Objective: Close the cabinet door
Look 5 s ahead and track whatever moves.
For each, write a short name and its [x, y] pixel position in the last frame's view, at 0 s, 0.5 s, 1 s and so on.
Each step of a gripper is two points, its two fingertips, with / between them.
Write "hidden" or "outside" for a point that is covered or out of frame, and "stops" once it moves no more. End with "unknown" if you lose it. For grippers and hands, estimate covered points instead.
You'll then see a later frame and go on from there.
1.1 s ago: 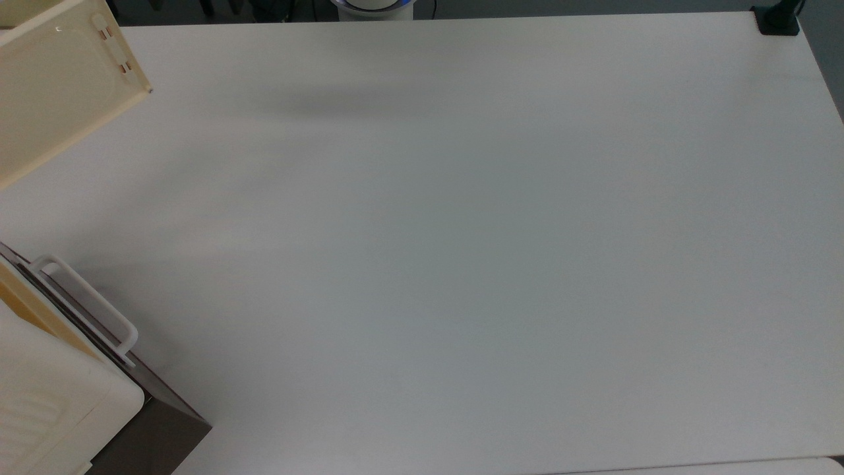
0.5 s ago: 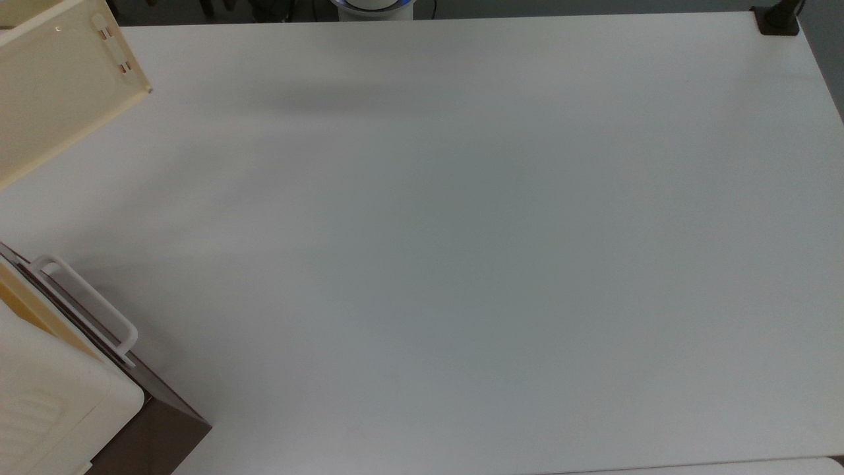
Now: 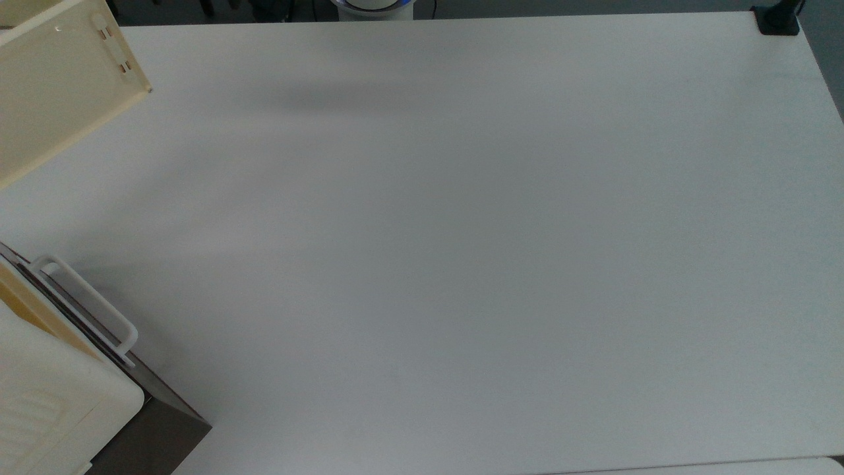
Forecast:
cream cabinet door with copper handle: [42, 92] [42, 92] [42, 92] [42, 92] [46, 97] [54, 117] [60, 160] [47, 220] [30, 256] [17, 277] [15, 282]
black Robotiq gripper: outside outside outside outside outside [73, 77]/[83, 75] [103, 140]/[113, 140] [122, 220]/[130, 224] [99, 264]/[107, 268] [79, 289]/[87, 293] [63, 301]/[71, 305]

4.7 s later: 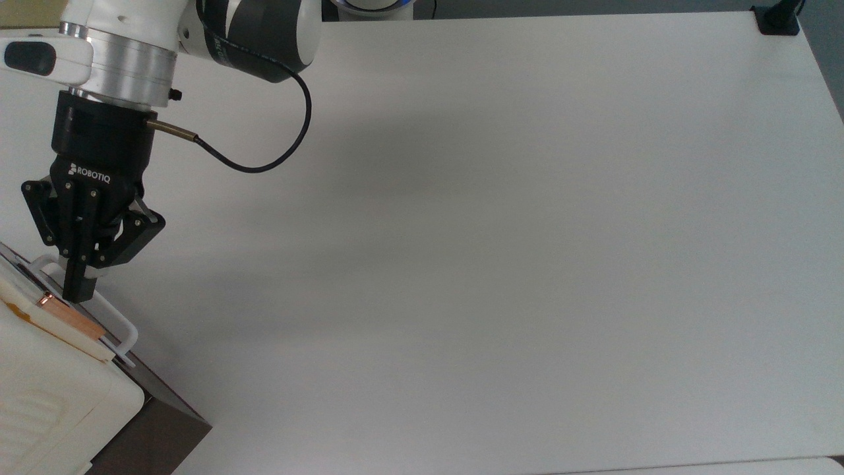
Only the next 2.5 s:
black Robotiq gripper: [72, 297]/[80, 301] [57, 304]/[65, 308] [65, 322]/[73, 326] [70, 313]/[78, 317] [123, 266]/[131, 269] [191, 208]/[199, 211]

